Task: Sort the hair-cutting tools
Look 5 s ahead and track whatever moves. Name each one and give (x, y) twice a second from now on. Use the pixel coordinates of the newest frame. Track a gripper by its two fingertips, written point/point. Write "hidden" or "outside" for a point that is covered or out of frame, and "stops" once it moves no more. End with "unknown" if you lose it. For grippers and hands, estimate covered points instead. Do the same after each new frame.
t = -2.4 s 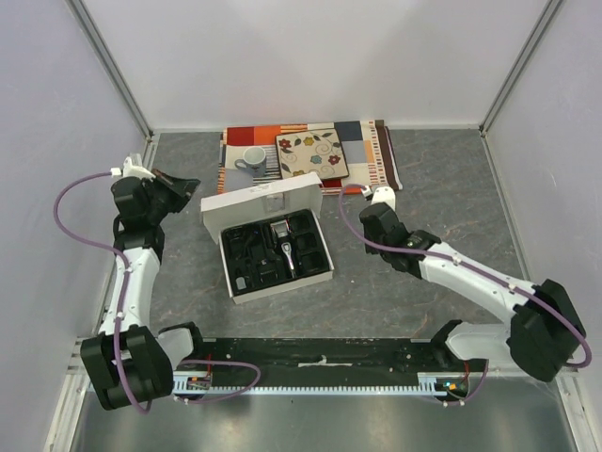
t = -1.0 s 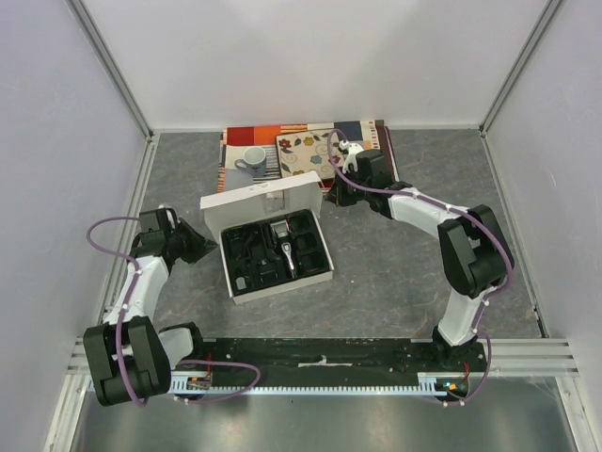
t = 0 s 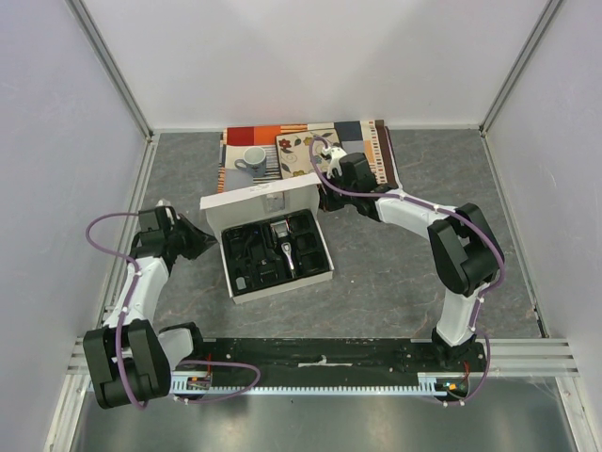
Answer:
white hair clipper box: (269, 237) (271, 243) (271, 246) (273, 251) (273, 252) (273, 253) (276, 258) stops
robot's left gripper: (216, 239)/(216, 239) (220, 238)/(220, 238) (217, 241)/(217, 241) (213, 248)/(213, 248) (199, 213)/(199, 213) (227, 216)/(227, 216) (236, 252)/(236, 252) (238, 260)/(238, 260) (234, 262)/(234, 262) (221, 250)/(221, 250) (207, 266)/(207, 266)
robot's right gripper: (312, 204)/(312, 204) (313, 207)/(313, 207) (316, 219)/(316, 219) (335, 213)/(335, 213) (331, 180)/(331, 180) (312, 204)/(312, 204) (325, 243)/(325, 243) (333, 249)/(333, 249) (315, 250)/(315, 250) (314, 258)/(314, 258) (335, 239)/(335, 239)

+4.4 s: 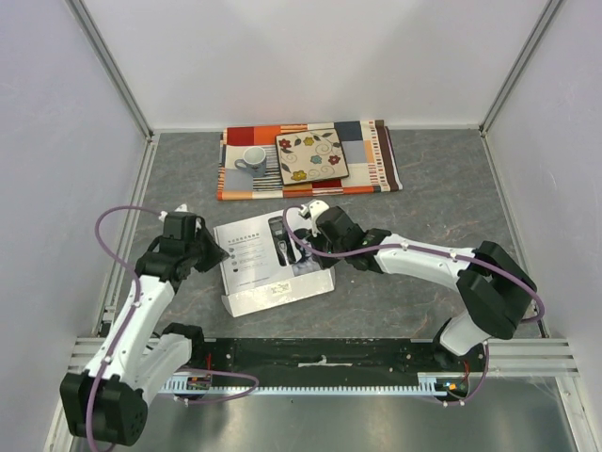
white hair clipper box: (275, 260) (275, 260) (275, 260) (281, 255) (291, 248) (298, 238) (299, 234) stops
robot's left gripper: (227, 255)/(227, 255) (210, 260)/(210, 260) (211, 278)/(211, 278) (229, 261)/(229, 261) (240, 251)/(240, 251) (248, 233)/(248, 233) (244, 220)/(244, 220) (228, 243)/(232, 241) (230, 253)/(239, 247) (232, 255)/(244, 248) (236, 259)/(247, 253)
robot's right gripper: (314, 259)/(314, 259) (329, 245)/(329, 245) (345, 240)/(345, 240) (330, 237)/(330, 237) (338, 236)/(338, 236) (345, 222)/(345, 222) (349, 216)/(359, 213) (366, 226)/(385, 223) (365, 235)/(388, 233) (361, 239)/(384, 237) (356, 243)/(376, 240)

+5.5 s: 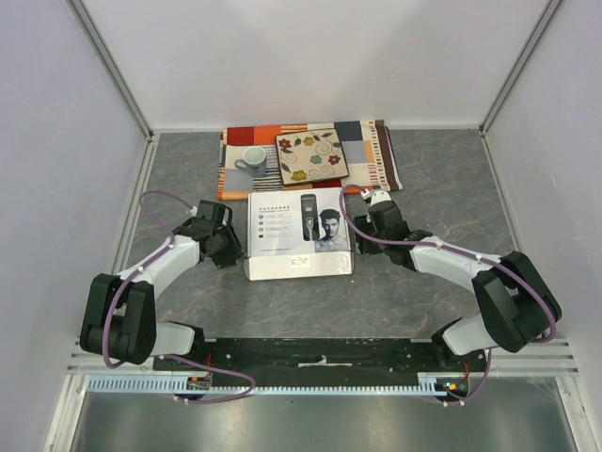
robot's left gripper: (236, 263)/(248, 257) (237, 264)/(248, 258) (238, 265)/(249, 259) (239, 268)/(250, 262) (237, 270)/(246, 265) (234, 271)/(243, 266) (234, 271)/(243, 266) (234, 271)/(243, 266) (235, 271)/(243, 266) (231, 266)/(239, 262) (238, 224)/(241, 222)
robot's right gripper: (354, 244)/(373, 241) (349, 248)/(368, 244) (351, 258)/(369, 255) (350, 261)/(369, 257) (353, 260)/(372, 255) (350, 263)/(369, 258) (349, 265)/(368, 260) (348, 265)/(367, 261) (347, 264)/(366, 260) (352, 266)/(372, 261) (336, 270)/(342, 268)

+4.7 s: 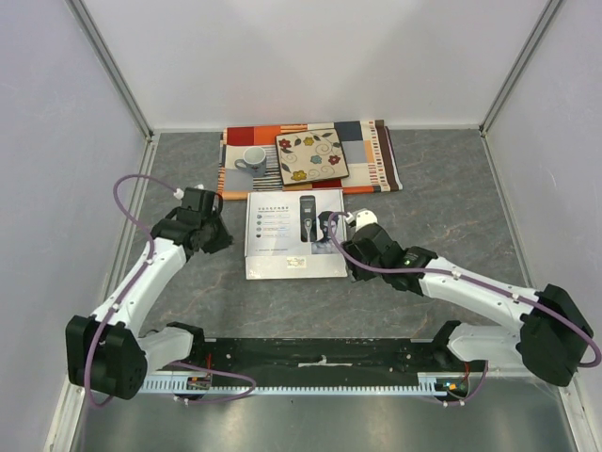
robot's left gripper: (228, 244)/(234, 241) (259, 203)/(259, 203) (288, 175)/(288, 175) (297, 184)/(297, 184) (296, 190)/(296, 190) (294, 192)/(294, 192) (292, 193)/(292, 193) (290, 193)/(294, 193) (264, 186)/(291, 187) (232, 228)/(262, 233) (216, 233)/(248, 237)
robot's right gripper: (346, 270)/(364, 264) (319, 279)/(319, 279) (305, 287)/(305, 287) (295, 285)/(295, 285) (294, 276)/(294, 276) (293, 271)/(293, 271) (296, 270)/(296, 270) (303, 265)/(317, 259) (308, 250)/(340, 235) (346, 233)/(383, 223) (406, 212)/(447, 217)

